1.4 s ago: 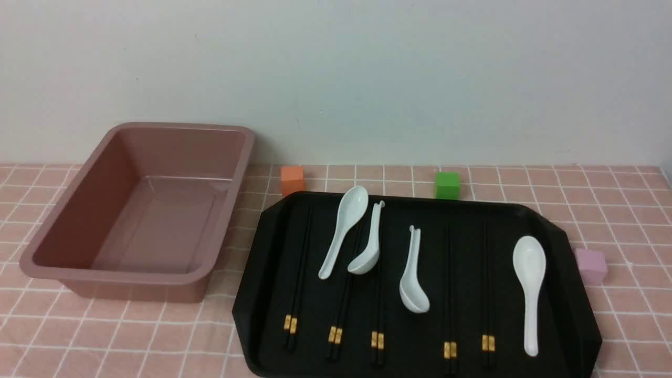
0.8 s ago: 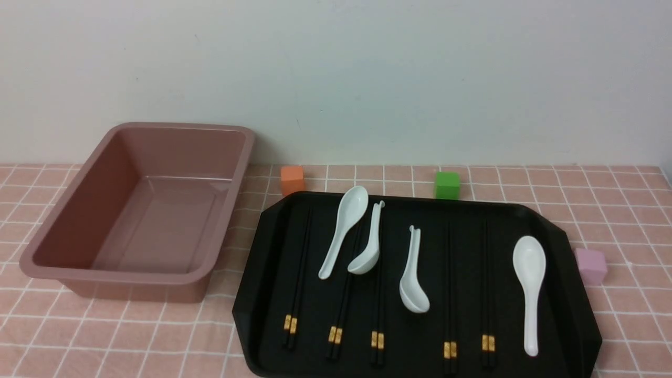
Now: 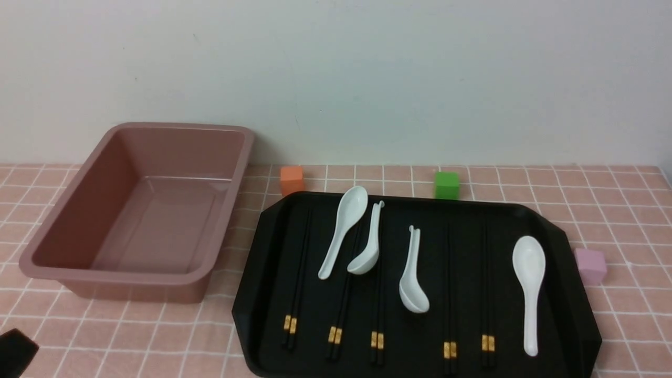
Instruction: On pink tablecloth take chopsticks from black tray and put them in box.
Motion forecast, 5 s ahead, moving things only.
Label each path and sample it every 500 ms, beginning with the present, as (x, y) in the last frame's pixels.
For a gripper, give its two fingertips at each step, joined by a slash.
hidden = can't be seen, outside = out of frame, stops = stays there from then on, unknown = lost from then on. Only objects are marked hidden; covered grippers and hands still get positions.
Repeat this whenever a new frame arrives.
pair of black chopsticks with gold bands: (298, 279) (298, 279) (298, 279) (298, 279) (298, 279) (298, 280) (273, 219) (198, 176) (160, 206) (161, 228) (161, 228)
robot's left gripper: (24, 349)/(27, 344) (181, 313)/(181, 313) (291, 338)/(291, 338) (286, 313)/(306, 316) (287, 305)/(312, 310) (290, 306)/(300, 307) (310, 244)/(322, 246) (160, 206)/(172, 205) (126, 199)/(166, 197) (26, 203)/(57, 195) outside

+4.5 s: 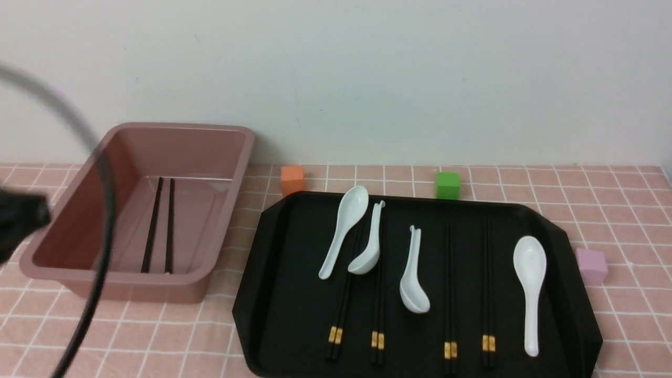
robot's left gripper: (20, 212)/(48, 205) outside outside outside stops

